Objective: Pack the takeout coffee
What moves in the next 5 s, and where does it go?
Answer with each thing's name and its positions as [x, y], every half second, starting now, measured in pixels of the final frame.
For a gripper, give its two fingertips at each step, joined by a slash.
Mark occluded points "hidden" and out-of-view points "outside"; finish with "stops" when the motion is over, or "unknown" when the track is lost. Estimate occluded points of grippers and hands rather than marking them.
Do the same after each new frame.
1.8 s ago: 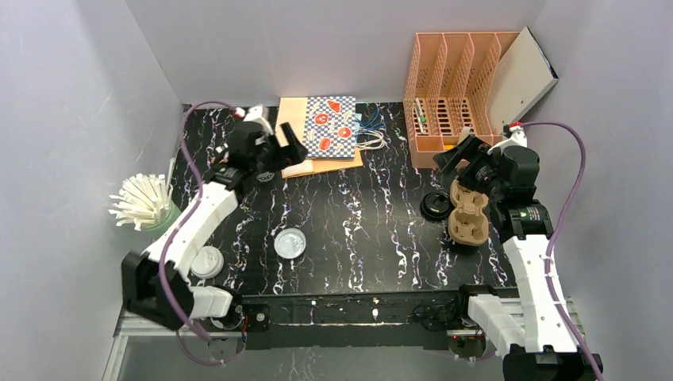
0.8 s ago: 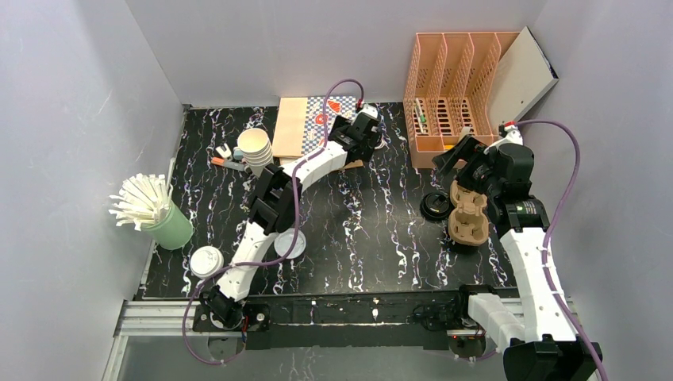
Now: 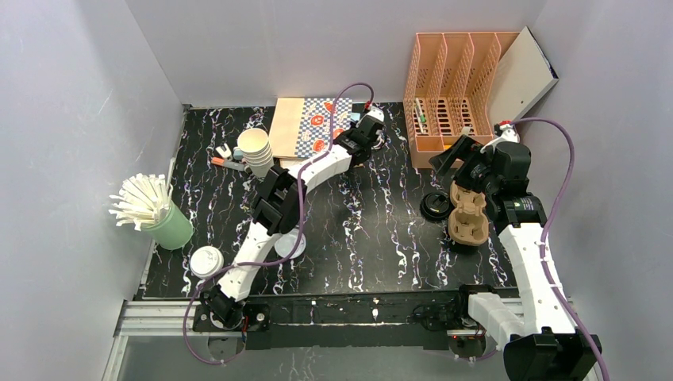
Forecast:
checkered paper bag: [312, 128] [325, 140] [337, 153] [342, 162] [334, 169] [333, 172] [335, 173] [336, 173] [340, 176] [353, 184] [366, 187]
robot's left gripper: [345, 143]/[346, 143] [346, 129]/[347, 130] [351, 151]/[353, 151] [352, 159]/[354, 160] [351, 168]/[370, 177] [370, 190]/[378, 201] [376, 191]/[380, 200] [375, 194]/[377, 196] [379, 179]/[380, 181] [378, 164]/[379, 165] [376, 157]/[378, 158]
robot's right gripper: [432, 158]/[455, 170] [419, 160]/[437, 173] [388, 156]/[400, 169] [380, 148]/[392, 161] [395, 163]/[410, 176] [430, 174]/[447, 186] [429, 180]/[447, 192] [428, 180]/[445, 192] [418, 184]/[434, 195] [401, 184]/[416, 198] [391, 181]/[400, 189]

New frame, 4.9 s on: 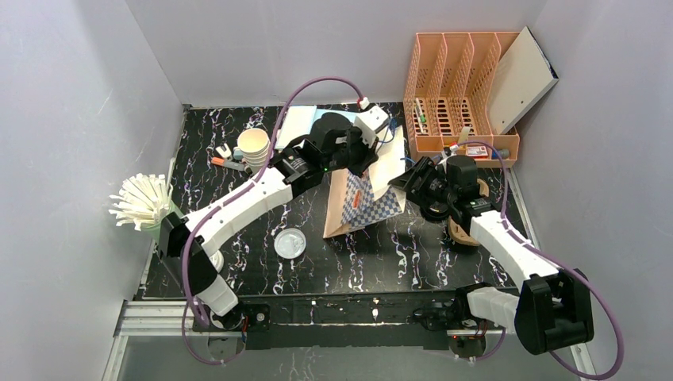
checkered paper bag: [365, 186] [372, 171] [368, 162] [361, 163] [359, 160] [358, 156] [343, 166] [335, 172] stops
robot's left gripper: [377, 156]/[378, 158] [352, 151]/[357, 153] [309, 152]/[344, 155] [341, 161]/[371, 161] [342, 159]/[370, 158] [324, 159]/[330, 159] [312, 160]/[314, 160] [309, 167]/[310, 167] stops
robot's right gripper: [390, 181]/[402, 192] [394, 159]/[394, 159] [376, 154]/[376, 154] [370, 155]/[370, 155] [367, 154]/[367, 154] [375, 151]/[375, 151] [358, 153]/[386, 151] [367, 152]/[391, 149] [352, 178]/[372, 177] [350, 181]/[362, 181] [361, 177]/[363, 177]

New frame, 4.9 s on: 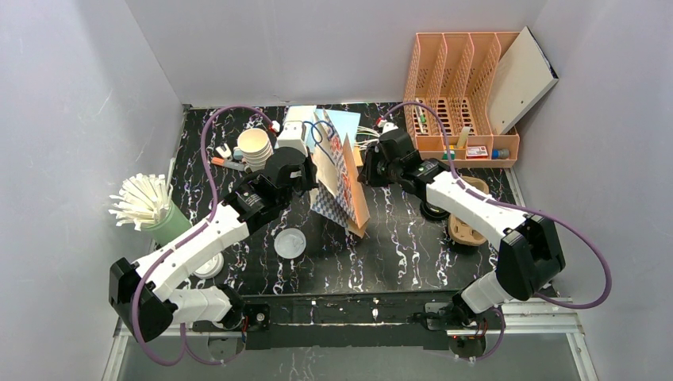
checkered paper bag: [339, 174] [345, 177] [329, 176] [317, 176] [325, 175] [328, 170] [327, 161] [330, 154] [333, 147] stops
translucent round lid: [290, 243] [290, 243] [276, 247] [264, 251] stops
robot's left gripper: [314, 166]/[315, 166] [311, 167]/[312, 167] [300, 165]/[301, 165] [301, 162]/[303, 162] [307, 159]/[309, 159] [307, 154]/[309, 154] [307, 148]/[309, 148] [321, 132]/[323, 132] [308, 123]/[316, 121] [286, 107]/[309, 103] [338, 126]/[358, 128]
robot's right gripper: [359, 178]/[362, 178] [374, 181]/[374, 181] [391, 199]/[391, 199] [388, 196]/[392, 197] [372, 163]/[394, 164] [382, 143]/[407, 146] [399, 129]/[428, 135] [433, 173]/[459, 189] [469, 191]/[482, 218] [469, 196]/[476, 222] [471, 204]/[474, 216]

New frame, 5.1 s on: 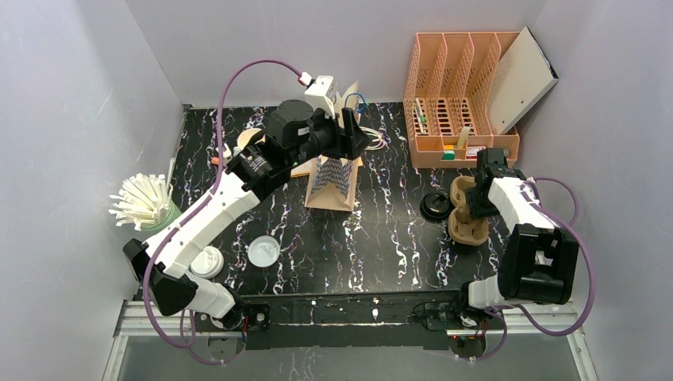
checkered paper bag: [333, 147] [333, 147] [333, 147] [333, 147] [333, 147] [333, 147] [333, 148] [335, 148] [336, 147] [339, 143] [345, 131]
brown pulp cup carrier: [468, 211] [470, 207] [463, 204] [440, 205] [421, 221] stops
brown pulp cup carrier: [468, 213] [470, 209] [463, 206] [440, 207] [421, 223] stops
robot's left gripper: [350, 134]/[370, 137] [372, 144]/[390, 149] [394, 179]/[407, 184] [388, 193]/[400, 198] [381, 212]/[393, 218] [374, 230]/[381, 232] [366, 227]/[373, 229] [356, 194]/[368, 199] [331, 206]/[332, 207] [320, 203]/[321, 203] [326, 158]/[327, 158]
robot's right gripper: [471, 204]/[474, 216] [475, 200]/[477, 211] [465, 202]/[471, 212] [440, 193]/[448, 200] [418, 218]/[431, 223] [408, 213]/[425, 215] [383, 213]/[393, 211] [379, 208]/[391, 205] [382, 202]/[394, 199] stops

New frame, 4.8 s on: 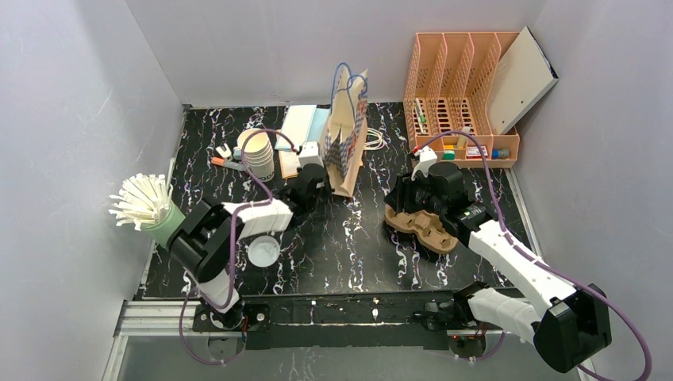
brown pulp cup carrier: [421, 224] [420, 224] [419, 225] [419, 225] [414, 226] [411, 230] [409, 234] [407, 238] [407, 237] [407, 231] [405, 229]
brown pulp cup carrier: [421, 226] [420, 226] [419, 227] [419, 227] [414, 228] [411, 232] [409, 236] [407, 240] [407, 239] [407, 233] [405, 231]
robot's left gripper: [326, 174]/[327, 174] [323, 163]/[325, 163] [334, 196]/[338, 196] [343, 204]/[348, 204] [352, 207]/[359, 207] [359, 216]/[366, 215] [356, 230]/[364, 228] stops
robot's right gripper: [385, 197]/[396, 195] [381, 210]/[395, 207] [380, 218]/[391, 215] [383, 218]/[389, 217] [380, 213]/[381, 213] [376, 220]/[377, 220] [375, 228]/[375, 228] [372, 229]/[378, 227] [367, 231]/[375, 229] stops

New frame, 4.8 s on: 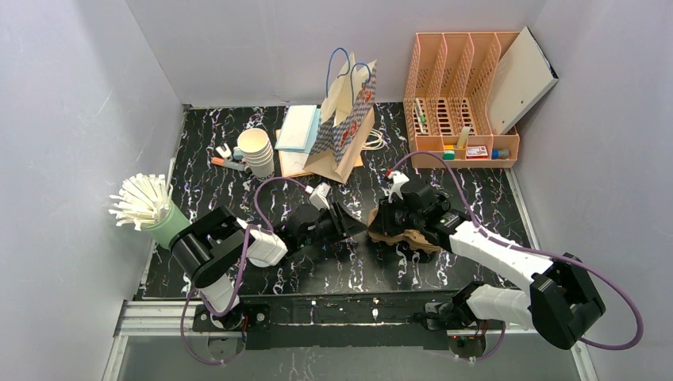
brown pulp cup carrier: [405, 228] [404, 230] [404, 231] [404, 231] [405, 231] [407, 232] [408, 228] [409, 222] [410, 212] [390, 204] [357, 199]
robot's left gripper: [361, 228]/[367, 226] [361, 226]/[365, 224] [361, 228]/[365, 225] [362, 228]/[366, 226] [364, 226]/[368, 224] [365, 224]/[370, 223] [366, 224]/[371, 223] [364, 224]/[369, 224] [363, 224]/[369, 223] [354, 210]/[363, 210] [276, 196]/[287, 193]
robot's right gripper: [369, 227]/[371, 227] [369, 227]/[371, 227] [368, 227]/[370, 226] [371, 224]/[373, 223] [373, 217]/[389, 215] [395, 221]/[421, 226] [401, 228]/[416, 232] [402, 222]/[415, 226] [408, 209]/[420, 214] [400, 192]/[413, 194] [350, 198]/[361, 195]

